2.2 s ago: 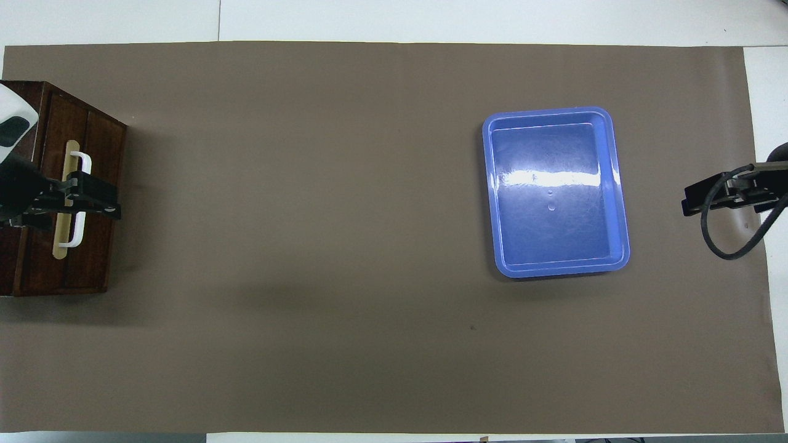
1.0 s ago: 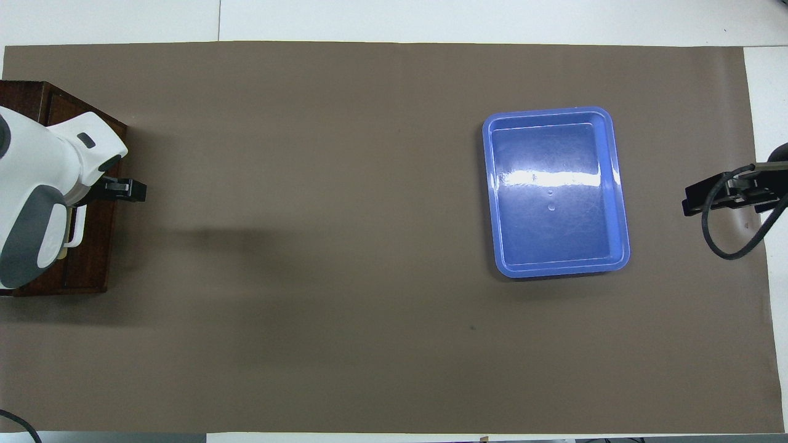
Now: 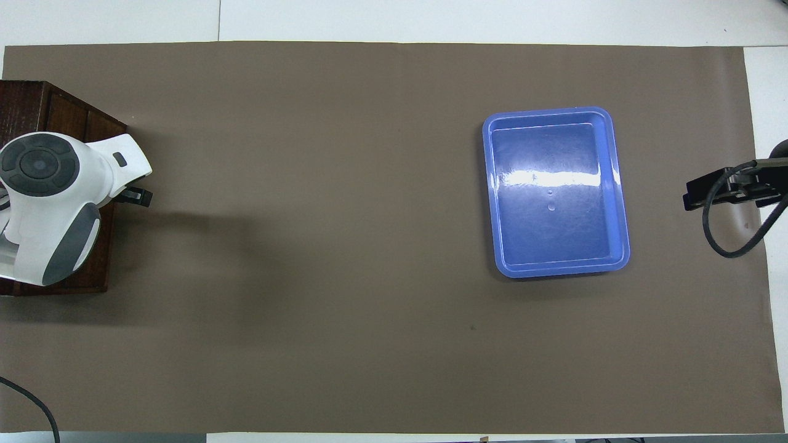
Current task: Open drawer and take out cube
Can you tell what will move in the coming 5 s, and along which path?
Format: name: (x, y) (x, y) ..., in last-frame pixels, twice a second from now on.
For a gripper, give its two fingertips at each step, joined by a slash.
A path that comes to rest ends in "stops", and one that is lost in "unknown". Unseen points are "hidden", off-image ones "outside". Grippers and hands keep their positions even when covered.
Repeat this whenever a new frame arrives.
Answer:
wooden drawer with white handle: (54, 194) (55, 194) (61, 194) (93, 196) stops
yellow cube: hidden hidden hidden hidden (106, 224) (106, 224) (106, 224) (106, 224) (102, 219) (94, 191) (240, 202)
robot's left gripper: (129, 195)/(74, 181) (125, 187)/(69, 172) (149, 187)/(95, 174) (219, 191)/(168, 184) (203, 171)/(144, 173) (110, 148)/(65, 191) (95, 178)/(81, 231) (84, 194)/(80, 246) (93, 203)/(96, 243) (67, 174)/(71, 207) (235, 183)/(244, 215)
robot's right gripper: (756, 199)/(689, 202) (756, 196)/(689, 199) (759, 177)/(692, 180) (773, 163)/(704, 165) (777, 160)/(707, 162) (772, 178)/(703, 179) (767, 194)/(699, 196) (762, 197)/(695, 199) (743, 209)/(679, 207) (630, 238)/(581, 209) (476, 248)/(448, 203)

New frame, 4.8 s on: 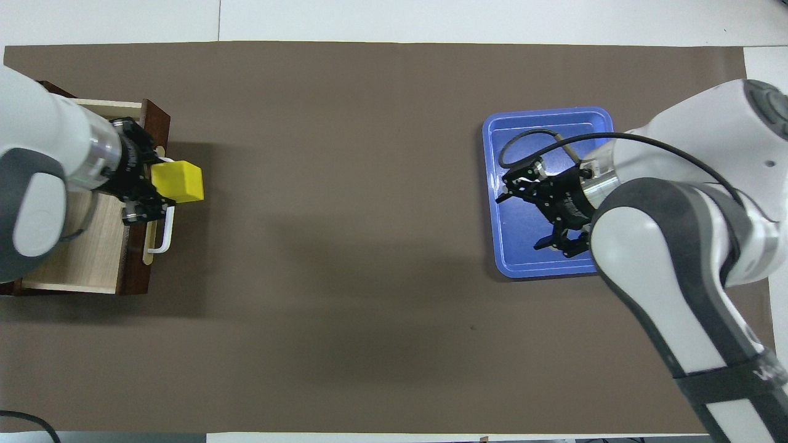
wooden drawer with white handle: (94, 196) (94, 196) (94, 196) (94, 196) (94, 196) (94, 196) (94, 196) (94, 196) (93, 196) (88, 196) (54, 194)
yellow cube: (177, 182) (329, 231) (346, 242) (348, 241) (348, 241) (348, 241) (348, 242) (358, 234) (387, 210) (496, 169) (549, 181)
robot's left gripper: (167, 168)/(172, 201) (318, 221)/(328, 251) (328, 233)/(339, 262) (330, 232)/(341, 261) (330, 232)/(341, 261) (329, 233)/(340, 262) (330, 233)/(340, 263) (322, 223)/(337, 265) (216, 178)/(222, 230) (135, 168)/(129, 220) (49, 174)/(38, 226)
robot's right gripper: (531, 242)/(496, 200) (436, 268)/(414, 223) (405, 278)/(388, 232) (371, 276)/(360, 227) (361, 277)/(350, 227) (360, 275)/(348, 225) (354, 261)/(347, 231) (354, 257)/(348, 227) (387, 228)/(384, 197) (496, 185)/(495, 156) (544, 196)/(542, 170)

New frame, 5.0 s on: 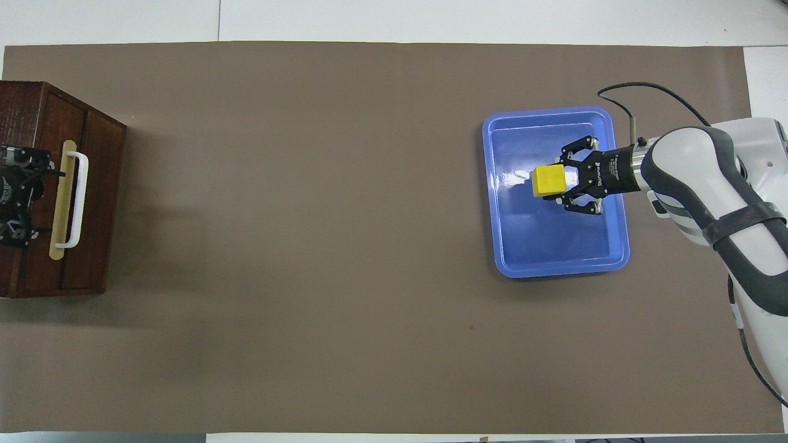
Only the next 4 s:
yellow cube: (549, 181) (554, 194) (557, 201) stops
robot's left gripper: (50, 174)/(38, 226) (55, 166)/(39, 217) (82, 165)/(40, 212) (89, 222)/(19, 242) (110, 240)/(43, 250) (106, 244)/(39, 254) (99, 243)/(31, 254) stops
robot's right gripper: (544, 196)/(542, 170) (551, 214)/(549, 189) (554, 223)/(550, 181) (574, 207)/(564, 162) (669, 198)/(624, 167) (751, 185)/(688, 193) (771, 199)/(706, 209) (769, 208)/(704, 217) (759, 210)/(695, 217)

